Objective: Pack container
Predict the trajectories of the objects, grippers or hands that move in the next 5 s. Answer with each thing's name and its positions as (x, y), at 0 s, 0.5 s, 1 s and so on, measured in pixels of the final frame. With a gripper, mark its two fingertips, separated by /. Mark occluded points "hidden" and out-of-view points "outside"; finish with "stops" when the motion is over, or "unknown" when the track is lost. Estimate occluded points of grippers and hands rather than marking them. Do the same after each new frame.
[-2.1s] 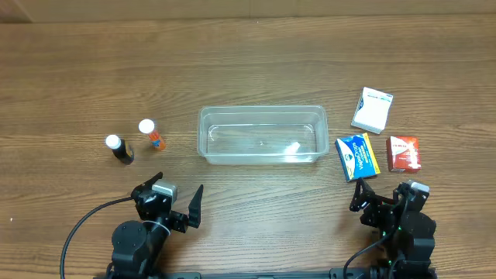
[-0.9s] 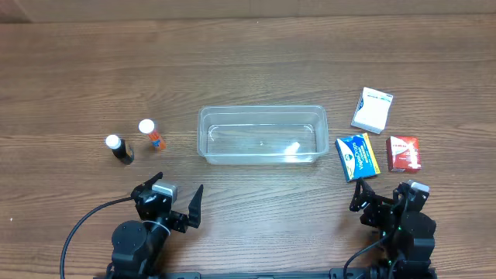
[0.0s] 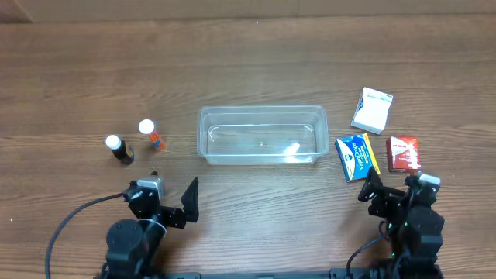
orange tube with white cap: (153, 135) hidden hidden (153, 135) (153, 138) (172, 112) (204, 105) (212, 112) (207, 110) (205, 113) (198, 111)
clear plastic container: (263, 135) (263, 135) (263, 135) (263, 135) (263, 135) (263, 135) (263, 135) (257, 133) (249, 129) stops
robot's left gripper: (156, 174)/(195, 179) (152, 154)/(195, 155) (143, 131)/(183, 118) (132, 135)/(169, 123) (146, 132)/(158, 128) (148, 116)/(157, 114) (220, 97)/(229, 98) (201, 103)/(210, 104) (203, 101)/(211, 100) (199, 110)/(214, 108) (136, 90)/(181, 75)
robot's right gripper: (372, 168)/(410, 179) (366, 140)/(406, 152) (365, 150)/(404, 164) stops

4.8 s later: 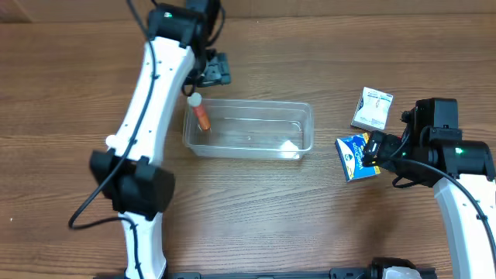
orange tube with white cap: (199, 112) (197, 110) (200, 109) (203, 109) (203, 109) (203, 109) (210, 119) (222, 133) (233, 148) (233, 152) (233, 152)
dark bottle with white cap: (120, 150) (120, 150) (120, 150) (120, 150) (120, 150) (121, 151) hidden hidden hidden hidden (195, 139)
robot's left gripper: (179, 88)/(219, 81) (117, 89)/(165, 71) (118, 89)/(166, 71) (80, 149)/(115, 120) (98, 148)/(131, 133) (114, 148)/(124, 145) (157, 103)/(166, 103) (198, 122)/(207, 123) (197, 134)/(206, 134) (190, 142)/(216, 141) (184, 97)/(225, 94)

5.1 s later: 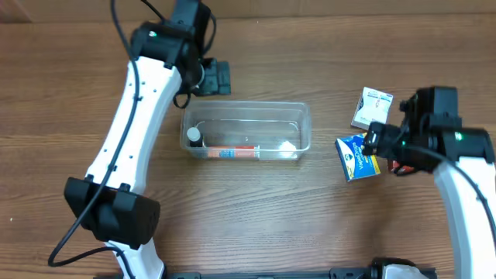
blue and yellow box: (357, 157) (357, 157) (358, 157) (359, 149) (339, 132) (288, 116) (285, 127) (285, 138) stops
robot's left gripper: (181, 91)/(223, 87) (149, 84)/(190, 72) (149, 84)/(190, 72) (149, 87)/(190, 75) (149, 87)/(189, 75) (148, 89)/(189, 77) stops
robot's right gripper: (365, 142)/(405, 153) (347, 164)/(383, 167) (343, 162)/(377, 162) (345, 165)/(371, 165) (323, 125)/(349, 114) (271, 124)/(297, 110) (274, 133)/(302, 130) (270, 137)/(307, 135) (361, 61)/(403, 75) (357, 106)/(391, 119) (353, 112)/(385, 124)

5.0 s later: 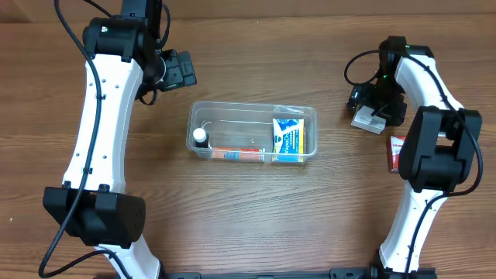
white box: (372, 110) (372, 112) (343, 95) (317, 116) (290, 137) (284, 141) (283, 140) (282, 139) hidden (286, 136) (288, 136)
robot's right gripper: (353, 112)/(385, 124) (357, 114)/(382, 123) (323, 102)/(354, 107) (282, 132)/(313, 133) (287, 118)/(316, 119) (280, 138)/(287, 138) (285, 165)/(292, 164) (275, 154)/(281, 154) (272, 143)/(279, 142) (276, 154)/(283, 153) (389, 92)/(430, 112)

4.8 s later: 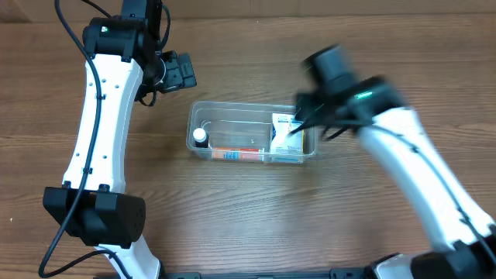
red box: hidden (404, 153) (404, 153) (360, 127) (316, 100) (268, 99) (249, 125) (246, 134) stops
robot's left gripper: (148, 93)/(189, 82) (148, 92)/(189, 81) (148, 93)/(189, 81) (148, 93)/(189, 82) (144, 93)/(186, 82) (81, 111)/(115, 84) (88, 110)/(121, 82) (91, 109)/(127, 87) (114, 100)/(154, 86) stops
robot's right gripper: (304, 106)/(337, 110) (402, 134)/(440, 147) (385, 153)/(420, 162) (389, 153)/(410, 160) (365, 93)/(388, 95) (256, 113)/(273, 96) (238, 135)/(251, 118) (236, 139)/(259, 112) (251, 133)/(258, 127) (233, 155)/(239, 149) (240, 143)/(240, 143)

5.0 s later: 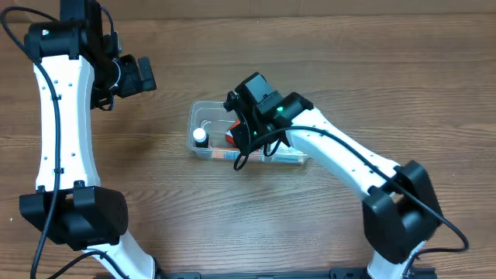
robot's left gripper: (114, 100)/(154, 86) (114, 100)/(154, 87) (114, 100)/(154, 87) (135, 71)/(173, 75) (127, 77)/(169, 83) (134, 142)/(176, 150) (147, 170)/(185, 174) (151, 175)/(187, 178) stops
robot's right gripper: (240, 143)/(240, 143) (248, 150)/(249, 150) (261, 140)/(262, 140) (329, 57)/(369, 61) (371, 84)/(409, 96) (384, 148)/(426, 159) (382, 153)/(424, 164) (364, 163)/(407, 164) (352, 156)/(395, 151) (348, 160)/(390, 154) (348, 160)/(390, 154)

